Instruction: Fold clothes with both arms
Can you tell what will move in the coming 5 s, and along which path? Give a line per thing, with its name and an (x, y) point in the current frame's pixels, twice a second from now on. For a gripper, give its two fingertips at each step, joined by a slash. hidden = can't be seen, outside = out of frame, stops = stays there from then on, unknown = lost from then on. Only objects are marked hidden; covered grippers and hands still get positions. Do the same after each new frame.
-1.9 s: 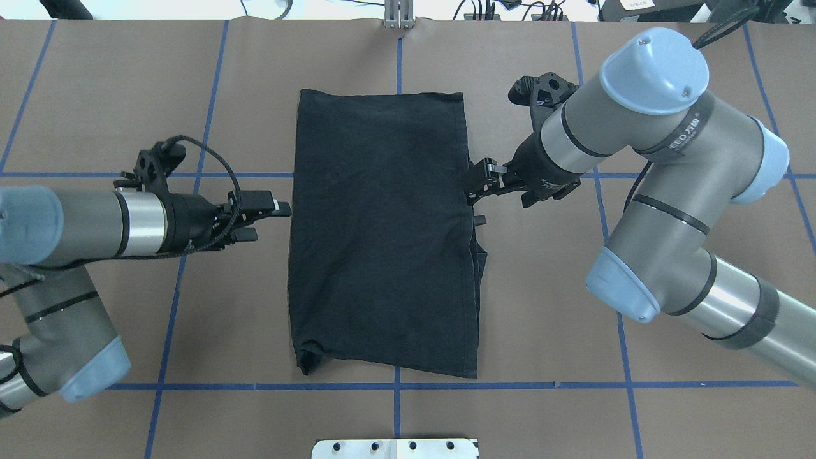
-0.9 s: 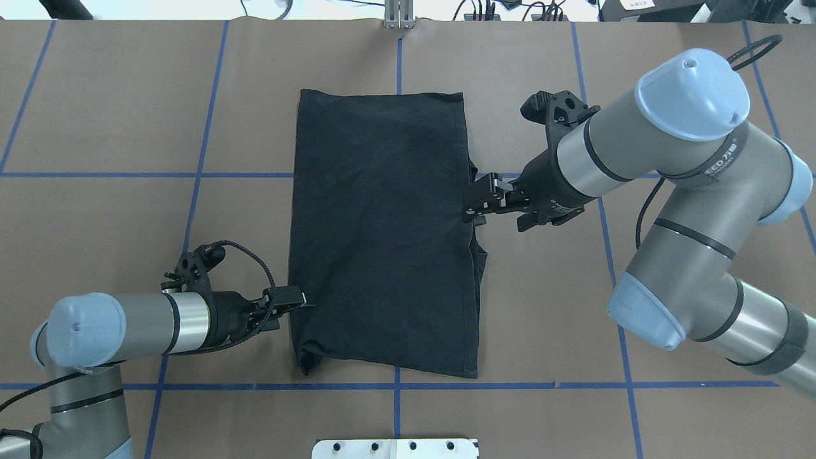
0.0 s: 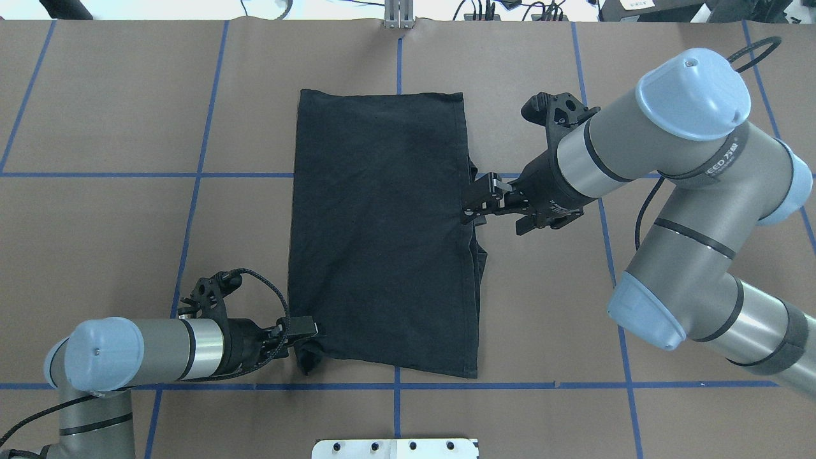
robot's left gripper: (292, 351)/(327, 333) (302, 356)/(336, 339) (299, 359)/(334, 342) (304, 357)/(332, 344) (323, 351)/(324, 350) (327, 354)/(328, 353) stops
robot's right gripper: (464, 219)/(515, 229) (465, 218)/(515, 229) (465, 218)/(516, 229) (465, 219)/(516, 230) (467, 220)/(518, 230) (466, 227)/(516, 240) (440, 268)/(491, 284) (427, 325)/(476, 340) (435, 337)/(483, 350) (440, 340)/(487, 352) (440, 343)/(487, 356)

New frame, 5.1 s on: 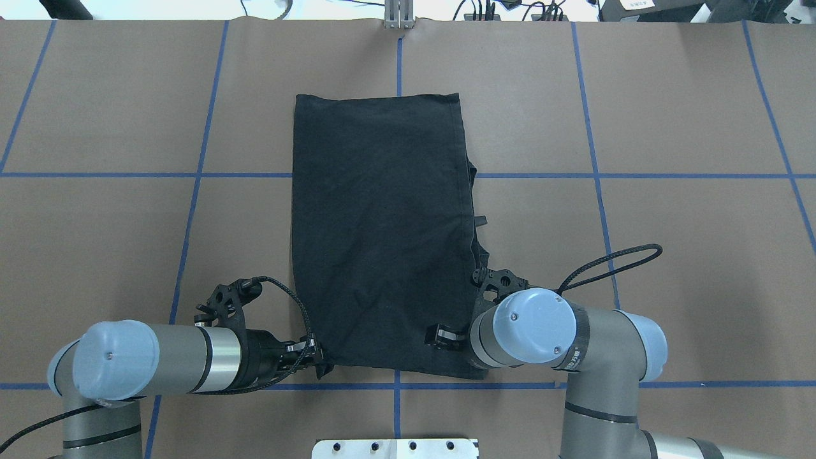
black T-shirt: (385, 236) (385, 236) (385, 236) (385, 236) (385, 236) (385, 236) (385, 236) (385, 236) (385, 236) (385, 243) (386, 255)
robot's left gripper: (329, 357)/(330, 356) (329, 357)/(330, 356) (330, 357)/(331, 356) (331, 356)/(333, 356) (332, 356)/(333, 356) (332, 356)/(333, 356) (332, 356)/(333, 355) (332, 356)/(333, 355) (332, 355)/(334, 355) (321, 364)/(322, 363) (300, 396)/(301, 395)
robot's right gripper: (440, 344)/(487, 356) (440, 345)/(485, 357) (442, 345)/(484, 357) (443, 348)/(487, 359) (445, 350)/(488, 361) (450, 352)/(480, 360) (453, 353)/(473, 358) (461, 354)/(463, 354) (458, 352)/(459, 352) (471, 374)/(472, 374) (492, 414)/(494, 414)

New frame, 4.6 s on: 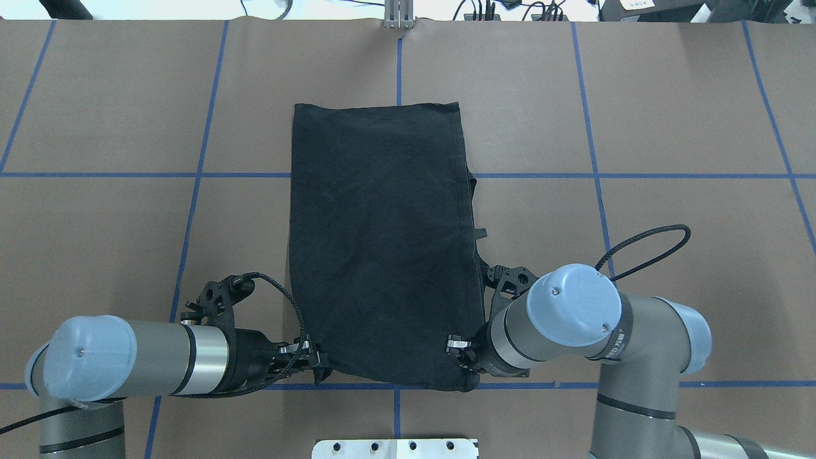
black T-shirt: (385, 246) (387, 258) (388, 270) (389, 257) (389, 228) (387, 215) stops
robot's left gripper: (314, 369)/(316, 368) (298, 405)/(300, 404) (297, 396)/(298, 395) (306, 289)/(307, 289) (310, 179)/(311, 179) (306, 137)/(307, 137) (306, 137)/(311, 133) (288, 139)/(323, 116) (274, 130)/(311, 106) (254, 139)/(293, 118) (252, 141)/(290, 120)
robot's right gripper: (477, 382)/(479, 382) (492, 422)/(494, 422) (487, 413)/(489, 414) (484, 318)/(485, 319) (483, 226)/(484, 227) (467, 175)/(468, 176) (461, 161)/(465, 163) (460, 139)/(490, 159) (436, 140)/(477, 162) (408, 184)/(452, 188) (399, 214)/(439, 214)

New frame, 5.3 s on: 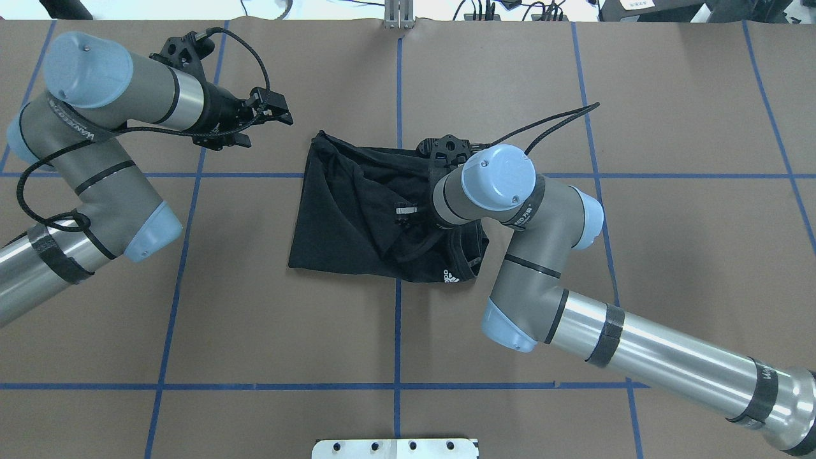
black T-shirt: (388, 212) (388, 212) (388, 212) (388, 212) (388, 212) (388, 212) (388, 212) (388, 212) (388, 212) (404, 201) (408, 198)
robot's right gripper: (404, 220)/(428, 220) (421, 223)/(421, 223) (435, 198)/(435, 198) (415, 209)/(419, 208) (390, 224)/(423, 217) (387, 236)/(415, 229) (391, 242)/(411, 237) (406, 225)/(407, 225) (429, 188)/(430, 188) (466, 166)/(467, 165) (461, 160)/(483, 154)

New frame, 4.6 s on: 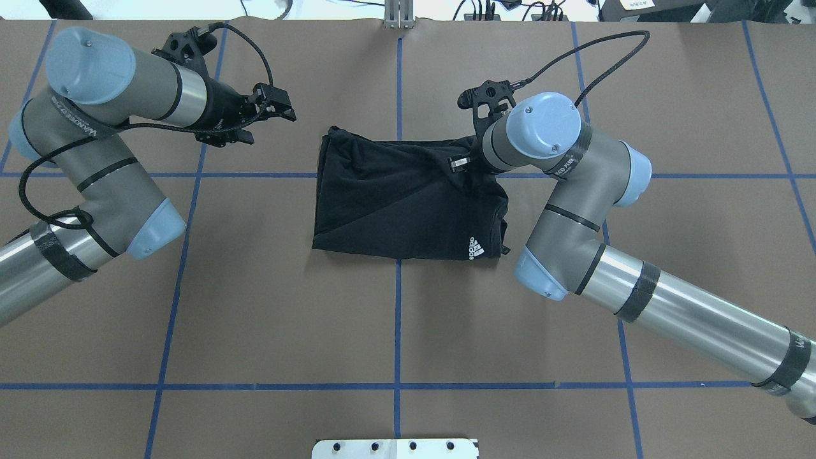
robot's left gripper: (254, 138)/(293, 117) (254, 137)/(292, 116) (224, 119)/(263, 101) (116, 97)/(158, 93) outside/(21, 88) outside outside outside outside outside outside
robot's right gripper: (468, 165)/(473, 163) (457, 154)/(489, 146) (479, 123)/(525, 118) (573, 100)/(622, 90) (685, 120)/(736, 113) (789, 158)/outside outside outside outside outside outside

